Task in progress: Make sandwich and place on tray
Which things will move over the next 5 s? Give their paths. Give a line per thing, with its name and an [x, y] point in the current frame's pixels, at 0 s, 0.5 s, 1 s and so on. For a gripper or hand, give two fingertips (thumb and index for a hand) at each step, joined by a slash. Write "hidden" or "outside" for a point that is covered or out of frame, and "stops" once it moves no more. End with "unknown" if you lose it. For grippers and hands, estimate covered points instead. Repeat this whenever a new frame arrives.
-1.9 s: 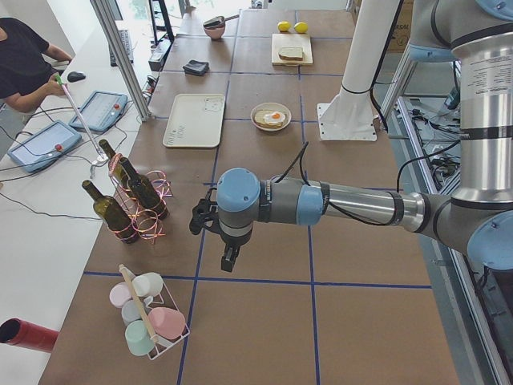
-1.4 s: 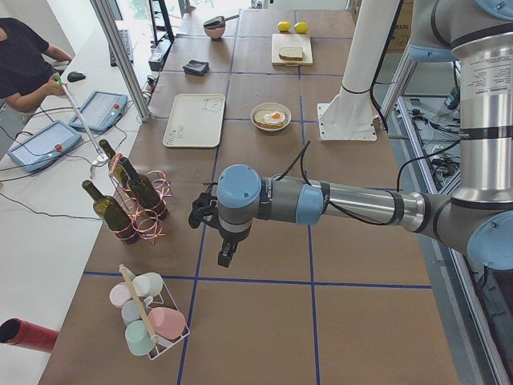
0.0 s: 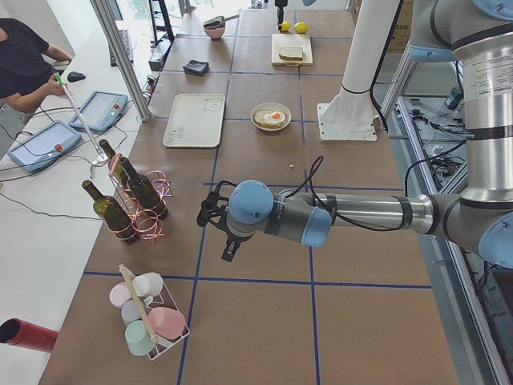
plain bread slice: [291, 53] [291, 53] [291, 53] [291, 53] [289, 59] [286, 67] [282, 76] [279, 86] [275, 99] [272, 110] [270, 112]
human hand on the left: [58, 75]/[65, 85] [58, 75]/[65, 85] [58, 75]/[65, 85] [58, 75]/[65, 85] [58, 75]/[65, 85] [58, 75]/[65, 85] [58, 75]/[65, 85] [43, 67]/[50, 71] [21, 54]/[26, 50] [1, 43]/[6, 31] [1, 43]/[4, 29]
robot's right gripper: [281, 35]/[280, 31] [288, 50]/[287, 45] [291, 55]/[291, 51] [291, 57]/[291, 55] [291, 57]/[291, 56] [289, 59]/[289, 58] [284, 73]/[284, 73] [280, 94]/[280, 94] [277, 106]/[277, 106] [272, 109]/[272, 108] [270, 111]/[271, 110]

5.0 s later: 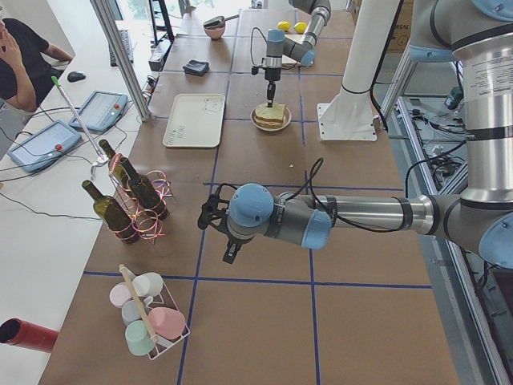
plain bread slice: [270, 112] [270, 112] [270, 112] [270, 112] [270, 112] [270, 112] [270, 112] [270, 112] [267, 109] [259, 106] [228, 102]
round cream plate: [271, 117] [271, 117] [271, 117] [271, 117] [271, 117] [271, 117] [271, 117] [271, 117] [268, 113] [261, 110] [230, 106]
bread slice with fried egg: [270, 119] [270, 119] [270, 119] [270, 119] [270, 119] [270, 119] [270, 119] [270, 118] [267, 115] [260, 112] [230, 108]
human hand on the left: [1, 43]/[4, 29] [1, 43]/[5, 29] [1, 43]/[5, 30] [10, 45]/[15, 35] [28, 48]/[34, 45] [45, 51]/[53, 55] outside outside outside outside outside
robot's left gripper: [231, 253]/[242, 226] [237, 230]/[244, 203] [248, 184]/[252, 161] [267, 147]/[267, 128] [278, 136]/[276, 122] [278, 135]/[277, 127] [277, 135]/[276, 130] [277, 133]/[276, 129] [276, 132]/[275, 130] [269, 123]/[269, 122] [246, 114]/[245, 114]
robot's right gripper: [270, 111]/[271, 110] [265, 101]/[268, 98] [258, 71]/[262, 67] [256, 58]/[259, 54] stops

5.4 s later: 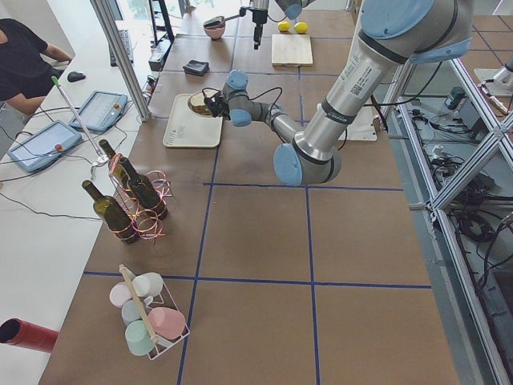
plain bread slice: [204, 99] [199, 105] [193, 110] [188, 114] stops
round cream plate: [207, 103] [201, 108] [195, 113] [191, 117] stops
bread slice with fried egg: [206, 105] [200, 110] [194, 116] [190, 120] stops
robot's left gripper: [221, 117]/[220, 116] [206, 124]/[206, 123] [207, 128]/[204, 125] [213, 140]/[210, 132] [225, 174]/[225, 166] [230, 229]/[234, 218] [233, 286]/[239, 273] [239, 288]/[246, 268] [240, 292]/[249, 262] [238, 290]/[248, 260] [235, 280]/[245, 251]
robot's right gripper: [257, 54]/[259, 51] [258, 54]/[260, 50] [257, 54]/[260, 50] [254, 49]/[256, 45] [250, 28]/[250, 23] [256, 16]/[254, 10] stops

